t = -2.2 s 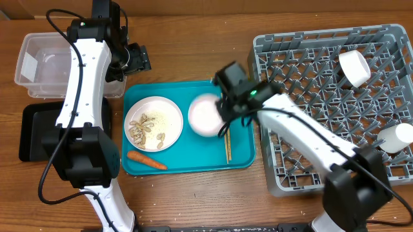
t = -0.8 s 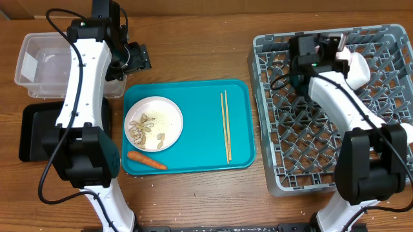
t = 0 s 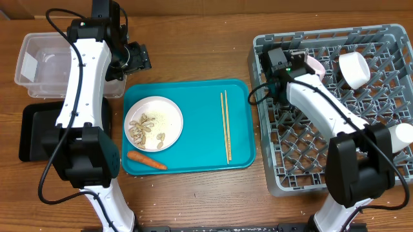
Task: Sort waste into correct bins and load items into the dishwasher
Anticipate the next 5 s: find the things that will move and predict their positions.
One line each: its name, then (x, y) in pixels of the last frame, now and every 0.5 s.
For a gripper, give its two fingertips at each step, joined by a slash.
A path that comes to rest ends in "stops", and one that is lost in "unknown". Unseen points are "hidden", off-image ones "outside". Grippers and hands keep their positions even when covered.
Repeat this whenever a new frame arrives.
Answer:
robot's right gripper: (293, 90)/(317, 89) (259, 75)/(283, 75) (208, 111)/(228, 106) (207, 120)/(226, 115) (217, 126)/(223, 125) (220, 125)/(220, 125) (236, 96)/(236, 96) (229, 97)/(237, 95) (212, 127)/(221, 123) (216, 131)/(222, 129) (219, 130)/(219, 130)

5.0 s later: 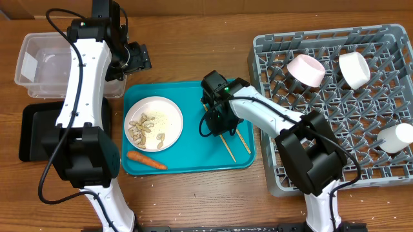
wooden chopstick: (218, 131) (252, 114) (285, 97) hidden hidden hidden hidden hidden hidden hidden hidden
wooden chopstick: (232, 122) (232, 122) (232, 122) (232, 122) (232, 122) (232, 122) (232, 122) (233, 123) (240, 92) (279, 82) hidden
robot's right gripper: (219, 130)/(219, 130) (233, 94)/(233, 94) (285, 95)/(285, 95) (271, 105)/(280, 104) (256, 73)/(272, 71) (227, 106)/(242, 101) (226, 122)/(240, 117) (234, 123)/(235, 122) (234, 95)/(234, 95) (279, 87)/(279, 87) (268, 108)/(278, 108)

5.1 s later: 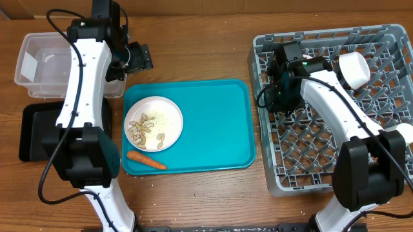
pale pink plate: (154, 124) (154, 124) (154, 124) (154, 124) (154, 124) (154, 124) (154, 124) (158, 119) (155, 112) (152, 110) (151, 111)
rice and peanut scraps: (148, 130) (148, 130) (148, 130) (148, 130) (148, 130) (148, 130) (148, 130) (154, 125) (150, 119) stops
robot's left gripper: (125, 75)/(151, 66) (158, 81)/(185, 77) (181, 91)/(211, 89) (177, 110)/(205, 108) (174, 113)/(200, 113) (174, 115)/(199, 115) (179, 118)/(198, 118) (186, 115)/(187, 115) (184, 113)/(184, 113) (179, 111)/(179, 111) (177, 114)/(177, 114)
robot's right gripper: (268, 108)/(278, 107) (281, 72)/(297, 72) (289, 75)/(305, 75) stops

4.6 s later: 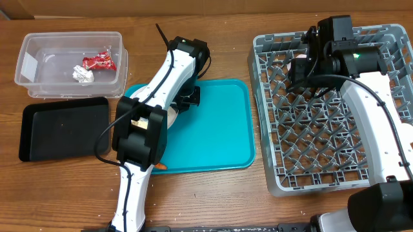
pale pink plate: (151, 110) (151, 111) (143, 109) (110, 110) (88, 117) (91, 121) (91, 118) (89, 112) (84, 106) (86, 101) (97, 97)
rice and peanut scraps: (147, 117) (147, 118) (140, 116) (108, 117) (85, 124) (88, 128) stops
robot's left gripper: (178, 112)/(178, 112) (177, 114)/(177, 114) (171, 109)/(171, 109) (141, 103)/(141, 103) (117, 103)/(117, 103) (118, 106)/(118, 106) (115, 105)/(115, 105) (100, 100)/(101, 100) (83, 100)/(83, 100) (81, 97)/(81, 97) (100, 93)/(100, 93)

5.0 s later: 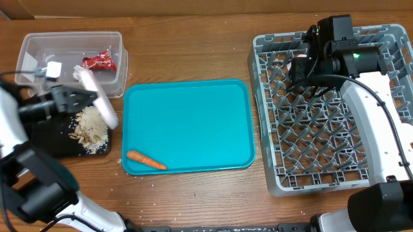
pale pink plate: (97, 97) (191, 81) (190, 105) (189, 111) (189, 111) (189, 111) (209, 87) (231, 61) (297, 50) (298, 64) hidden
robot's left gripper: (100, 93)/(100, 93) (199, 89)/(199, 90) (214, 111)/(215, 111) (190, 101)/(208, 106) (127, 88)/(155, 77) (129, 89)/(157, 77) stops
robot's right gripper: (290, 75)/(306, 75) (290, 74)/(306, 75) (290, 74)/(306, 75) (285, 70)/(303, 71) (220, 82)/(239, 76) (209, 109)/(226, 104) (215, 117)/(215, 117) (248, 71)/(248, 71) (338, 53)/(338, 53) (332, 66)/(332, 66) (278, 73)/(291, 74)

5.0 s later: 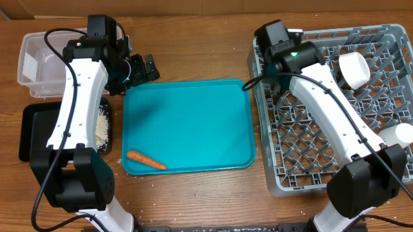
orange carrot: (146, 160) (146, 160) (146, 160) (146, 160) (147, 159) (150, 156) (150, 137) (108, 108) (68, 128) (75, 140) (72, 148)
robot's left gripper: (131, 86)/(159, 75) (131, 87)/(159, 75) (130, 109)/(158, 93) (138, 163)/(161, 142) (137, 172)/(159, 151) (147, 160)/(156, 150) (149, 139)/(152, 135) (108, 109)/(111, 105) (64, 128)/(67, 124) (72, 141)/(74, 137) (69, 146)/(77, 133)
robot's right gripper: (278, 73)/(291, 74) (266, 73)/(287, 74) (238, 76)/(262, 69) (267, 67)/(293, 66) (285, 64)/(312, 66) stops

